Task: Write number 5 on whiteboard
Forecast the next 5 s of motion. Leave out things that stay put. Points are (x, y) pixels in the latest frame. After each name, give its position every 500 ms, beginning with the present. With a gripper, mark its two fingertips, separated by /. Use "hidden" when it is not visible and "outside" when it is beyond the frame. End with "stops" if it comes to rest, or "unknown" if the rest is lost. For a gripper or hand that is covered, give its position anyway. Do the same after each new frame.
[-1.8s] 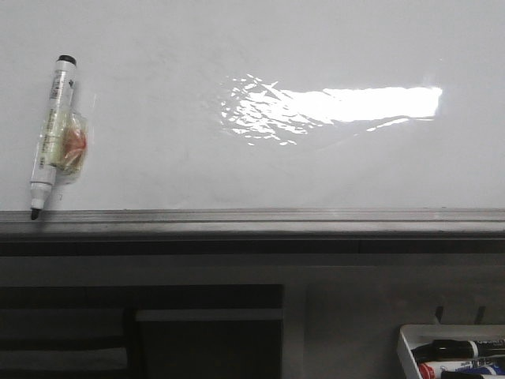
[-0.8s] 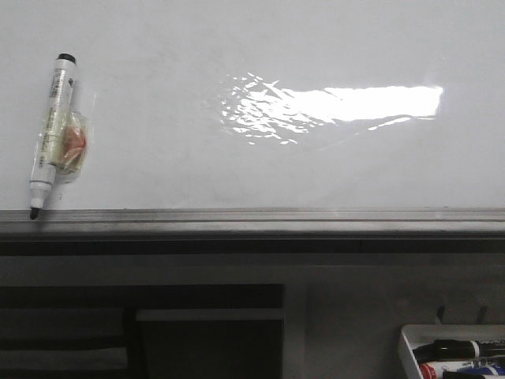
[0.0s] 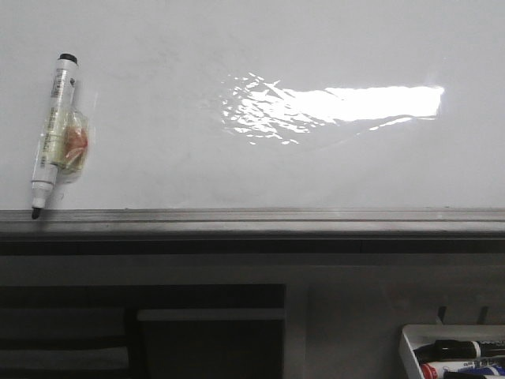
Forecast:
white marker with taped red magnet: (56, 136) (56, 136) (56, 136) (56, 136) (56, 136) (56, 136) (56, 136) (56, 136) (81, 130) (118, 103) (151, 103)
left gripper: outside outside outside outside outside outside outside (75, 177)/(48, 168) (92, 181)/(69, 163) (115, 166)/(93, 136) (131, 180)/(110, 138)

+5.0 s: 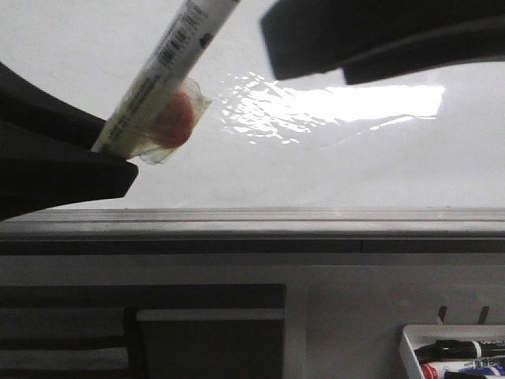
white marker with taped red magnet: (151, 103) (144, 120) (144, 129) (148, 132) (171, 111) (193, 90) (208, 107) (195, 77) (192, 38) (211, 35) (191, 39)
left gripper: (131, 180)/(110, 138) (129, 186)/(109, 144) (118, 188)/(94, 124) (109, 189)/(83, 107) outside outside outside outside outside outside outside
right gripper: (270, 51)/(346, 69) (63, 69)/(192, 81) (104, 80)/(190, 90) (141, 86)/(191, 95) (162, 72)/(204, 80) (183, 58)/(218, 66) (198, 78)/(230, 83) (186, 45)/(219, 50) (185, 8)/(216, 13) (206, 6)/(235, 12) (185, 4)/(218, 9)

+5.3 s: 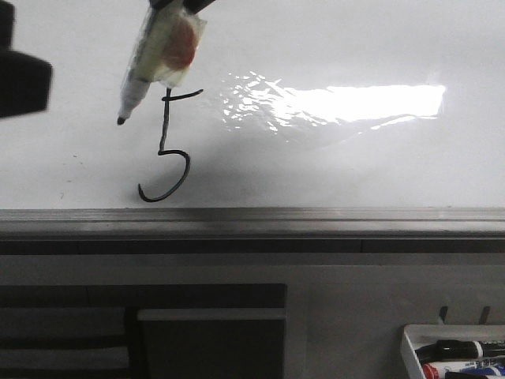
white marker with taped red magnet: (162, 41) (139, 76) (139, 72) (72, 126) (80, 132) (86, 137) stops
left gripper: (49, 87)/(12, 25) (145, 140)/(118, 93) (140, 129)/(115, 96) (85, 167)/(55, 147) (106, 162)/(83, 113) (112, 146)/(88, 91) (66, 96)/(22, 115) outside outside outside outside
right gripper: (155, 2)/(192, 6) (118, 32)/(168, 41) (120, 28)/(169, 38) (252, 3)/(272, 0) (258, 6)/(279, 0) (259, 7)/(280, 0) (241, 0)/(264, 0) outside outside outside outside

